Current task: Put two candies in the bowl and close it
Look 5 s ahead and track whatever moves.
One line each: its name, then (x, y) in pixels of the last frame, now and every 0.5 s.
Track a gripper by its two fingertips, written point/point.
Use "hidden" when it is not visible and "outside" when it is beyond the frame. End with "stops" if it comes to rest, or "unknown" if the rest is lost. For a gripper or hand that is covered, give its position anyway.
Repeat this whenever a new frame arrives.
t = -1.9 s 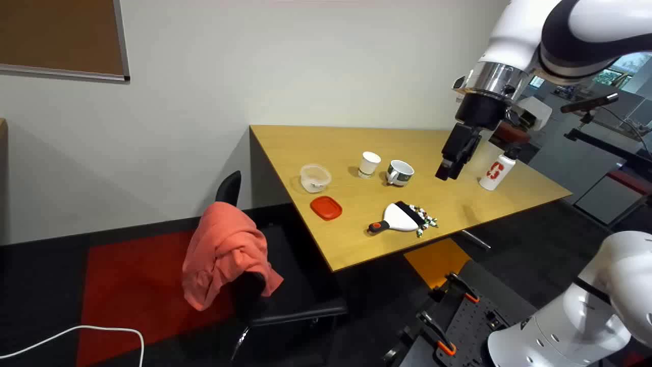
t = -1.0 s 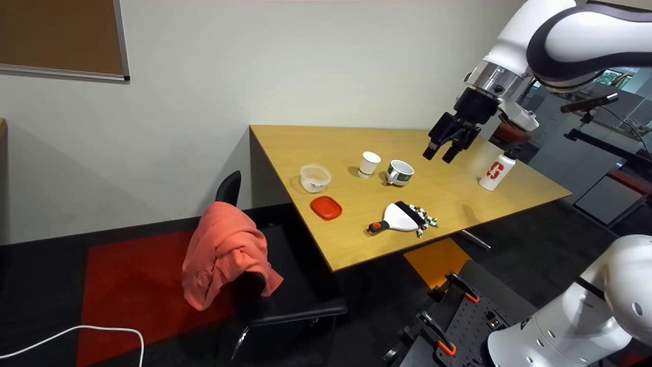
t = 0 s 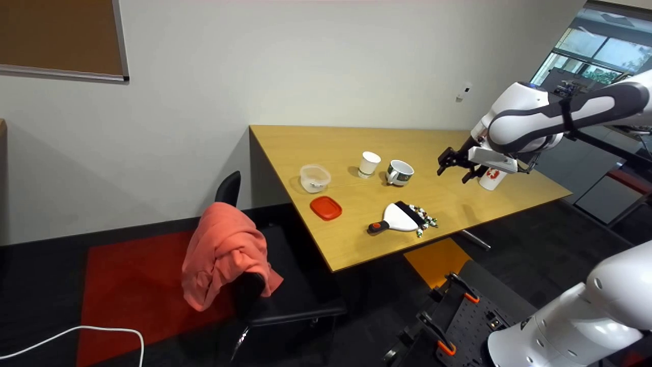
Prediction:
gripper: (462, 180)/(439, 173) (461, 184)/(438, 177) (454, 187)/(432, 179) (450, 194)/(429, 188) (443, 203)/(423, 196) (443, 207)/(424, 199) (440, 207)/(426, 201) (438, 207)/(425, 202) (433, 210)/(422, 206) (429, 211)/(418, 207) (423, 209)/(421, 208)

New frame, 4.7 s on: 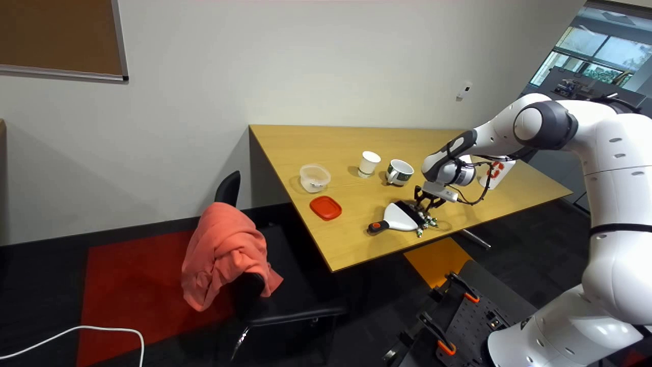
green and white wrapped candy: (421, 211) (421, 203) (421, 195) (399, 170) (382, 164) (379, 163) (360, 163) (342, 162) (324, 165) (314, 186) (314, 187)
gripper: (427, 210)/(418, 207) (423, 209)/(421, 208) (423, 195)/(420, 194) (401, 170)/(398, 168) (384, 164)/(382, 163) (382, 162)/(379, 160) (355, 154)/(352, 152) (338, 156)/(335, 155) (326, 160)/(323, 159) (324, 162)/(313, 158) (342, 160)/(323, 153)

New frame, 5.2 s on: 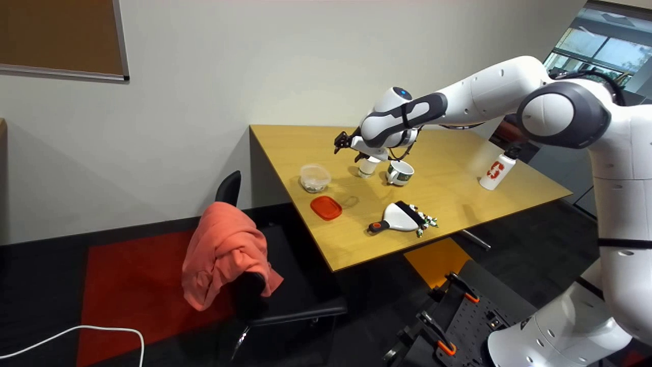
gripper: (355, 160)/(336, 152) (397, 169)/(378, 161) (421, 186)/(402, 178) (429, 199)/(410, 191) (428, 198)/(409, 191) (426, 200)/(407, 193) (427, 205)/(409, 198) (427, 207)/(412, 200) (423, 209)/(412, 203) (419, 209)/(410, 205) (415, 209)/(410, 206)

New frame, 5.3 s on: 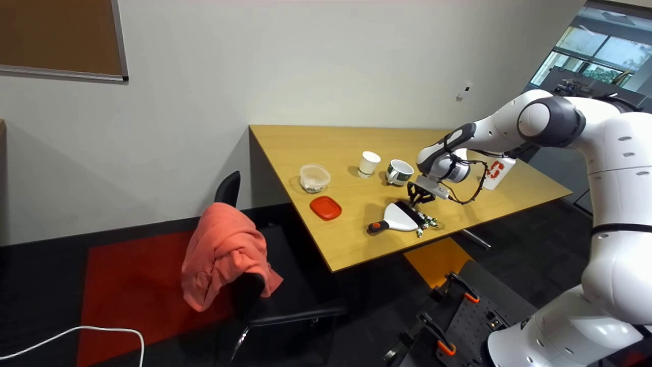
green and white wrapped candy: (412, 205) (396, 182) (371, 171) (358, 165) (348, 161) (331, 161) (319, 172) (314, 181) stops
gripper: (414, 205)/(411, 204) (401, 182)/(398, 181) (365, 164)/(362, 163) (361, 165)/(359, 164) (351, 159)/(349, 158) (331, 159)/(329, 159) (322, 167)/(318, 166) (322, 165)/(308, 161) (332, 154)/(315, 150) (363, 164)/(347, 166) (373, 169)/(357, 173)

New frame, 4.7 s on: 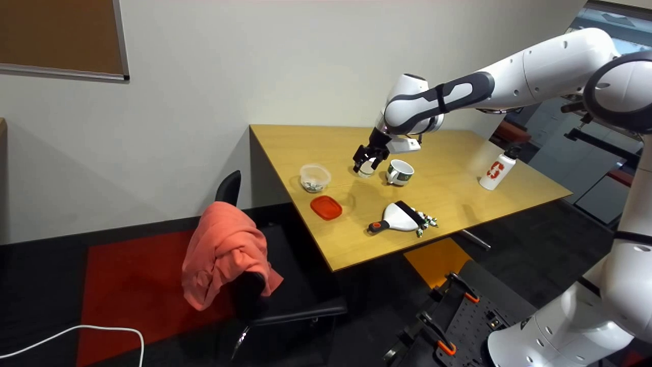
gripper: (372, 168)/(356, 171) (372, 169)/(356, 173) (367, 174)/(352, 179) (365, 175)/(350, 181) (360, 178)/(346, 184) (356, 187)/(344, 192) (351, 192)/(341, 197) (346, 195)/(337, 200) (341, 197)/(333, 201) (337, 198)/(332, 201) (334, 199)/(332, 201)

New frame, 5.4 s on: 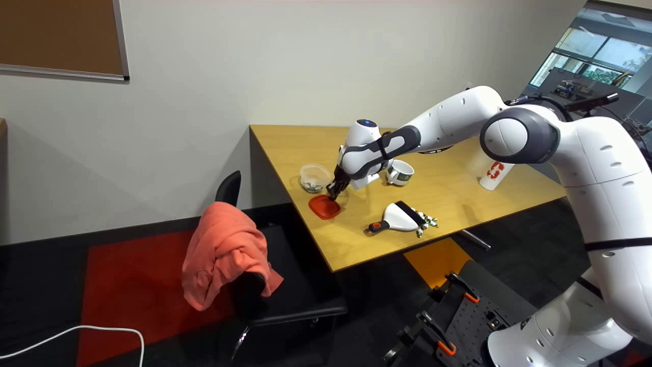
red plastic lid: (324, 207) (323, 197) (327, 180) (328, 170) (327, 168) (325, 169) (326, 168) (323, 168) (318, 169) stops
gripper: (333, 199)/(332, 200) (331, 190)/(330, 190) (336, 170)/(334, 171) (339, 162)/(338, 162) (335, 161)/(334, 162) (335, 163)/(334, 163) (335, 163)/(334, 163) (333, 164)/(332, 164) (328, 166)/(327, 166) (326, 166)/(324, 166) (327, 165)/(321, 166)

